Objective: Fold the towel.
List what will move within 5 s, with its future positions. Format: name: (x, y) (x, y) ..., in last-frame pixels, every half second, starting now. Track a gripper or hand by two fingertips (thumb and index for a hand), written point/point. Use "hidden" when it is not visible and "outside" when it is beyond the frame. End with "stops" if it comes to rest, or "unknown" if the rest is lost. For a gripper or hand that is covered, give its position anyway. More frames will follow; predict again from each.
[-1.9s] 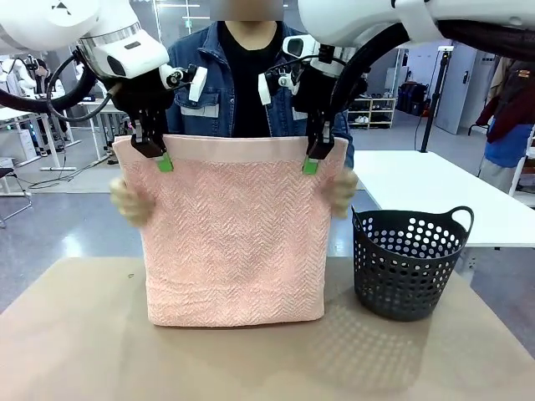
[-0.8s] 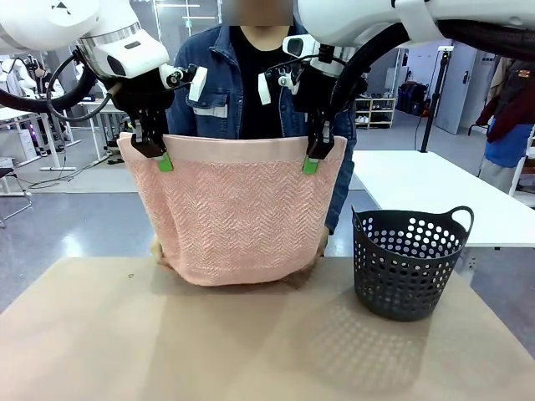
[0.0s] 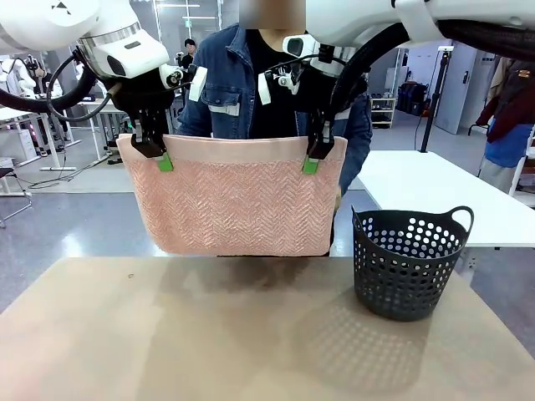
pink towel: (235, 195) (234, 174) (233, 176) (233, 184) (233, 187) (234, 190) (235, 196) (236, 208) (232, 239) (230, 296) (249, 305)
hand on the left: outside outside outside (131, 133)/(127, 149) (128, 136)/(134, 150) (132, 141)/(138, 155) (142, 154)/(145, 167) (149, 174)/(149, 186) (148, 219)/(145, 232) (169, 282)/(149, 284) (229, 277)/(214, 286)
hand on the right: (331, 193)/(329, 208) (331, 134)/(332, 148) (331, 126)/(336, 138) (333, 132)/(335, 143) (336, 140)/(329, 150) (335, 143)/(328, 153) (331, 151)/(325, 161) (326, 168)/(321, 178) (316, 216)/(315, 230) (303, 269)/(316, 275) (305, 281)/(316, 282)
robot's left gripper: (169, 170)/(170, 168) (169, 170)/(170, 168) (169, 170)/(170, 168) (169, 170)/(170, 168) (169, 170)/(170, 168) (168, 172)/(170, 166) (163, 173)/(171, 153) (160, 155)/(165, 131) (13, 99)/(1, 79) outside outside
robot's right gripper: (307, 172)/(308, 173) (307, 172)/(308, 173) (307, 172)/(308, 173) (307, 172)/(308, 173) (307, 172)/(308, 173) (307, 170)/(308, 174) (307, 157)/(311, 178) (318, 138)/(319, 159) (452, 67)/(435, 83) outside/(508, 90) outside/(509, 92)

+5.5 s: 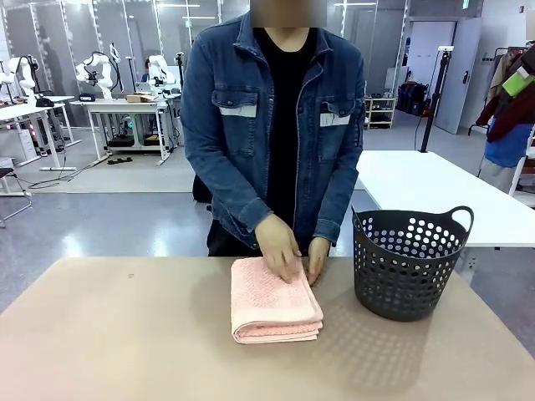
pink towel: (274, 302) (262, 320) (247, 344) stops
black perforated basket: (407, 263) (407, 263) (407, 263) (407, 263) (405, 253) (396, 204) (387, 155) (401, 157) (416, 158) (421, 159) (423, 160)
hand on the left: (299, 256)/(294, 277) (248, 236)/(248, 247) (187, 229)/(182, 234) (192, 255)/(183, 263) (202, 256)/(194, 265) (237, 254)/(230, 262) (272, 251)/(265, 260) (304, 242)/(294, 249) (336, 232)/(323, 239) (349, 228)/(336, 235) (357, 226)/(344, 232)
hand on the right: (311, 282)/(315, 279) (286, 285)/(303, 301) (282, 307)/(300, 314) (324, 260)/(328, 265) (338, 223)/(342, 229) (349, 174)/(355, 181) (361, 125)/(368, 134) (376, 133)/(379, 144) (392, 141)/(391, 153) outside outside
robot's left gripper: outside outside outside outside outside outside outside (73, 227)/(40, 230) (146, 271)/(116, 285) (187, 298)/(160, 317) (190, 301)/(163, 319)

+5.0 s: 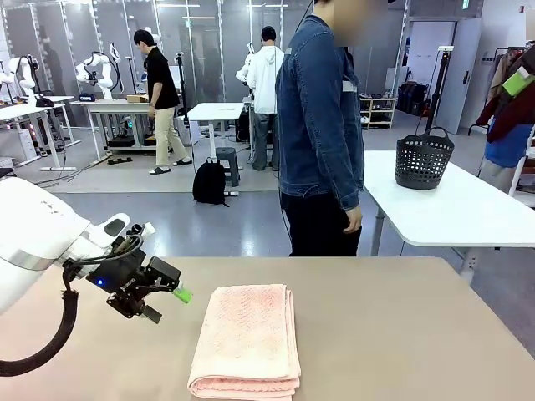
pink towel: (247, 343) (247, 343) (247, 343) (247, 343) (248, 343) (250, 342) (247, 341) (222, 336) (145, 330) (70, 325) (60, 322)
hand on the left: (357, 226)/(344, 232) (360, 228)/(347, 235) (353, 233)/(339, 239) (322, 238)/(306, 244) (293, 236)/(278, 242) (311, 232)/(299, 237) (333, 208)/(321, 213) (325, 219)/(312, 223) (337, 217)/(326, 222) (338, 226)/(324, 231) (346, 225)/(333, 231)
robot's left gripper: (190, 301)/(163, 319) (192, 303)/(164, 321) (207, 302)/(183, 321) (224, 314)/(201, 332) (230, 329)/(219, 338) (225, 329)/(223, 330) (225, 328)/(222, 330) (202, 320)/(200, 322) (116, 315)/(114, 317) (45, 310)/(42, 312) (35, 299)/(20, 308)

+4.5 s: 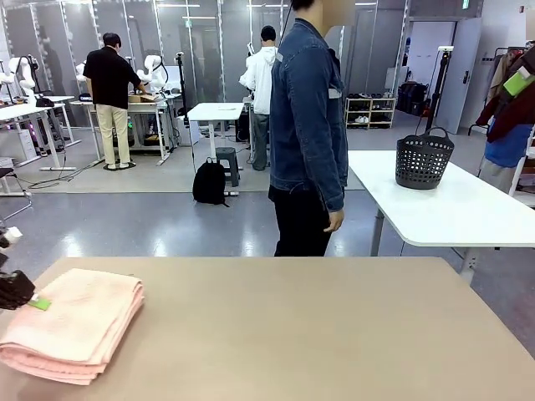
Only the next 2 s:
pink towel: (70, 325) (60, 322) stops
robot's left gripper: (45, 310)/(42, 312) (35, 299)/(20, 308) (32, 290)/(12, 299) (38, 278)/(10, 287) (31, 281)/(4, 291)

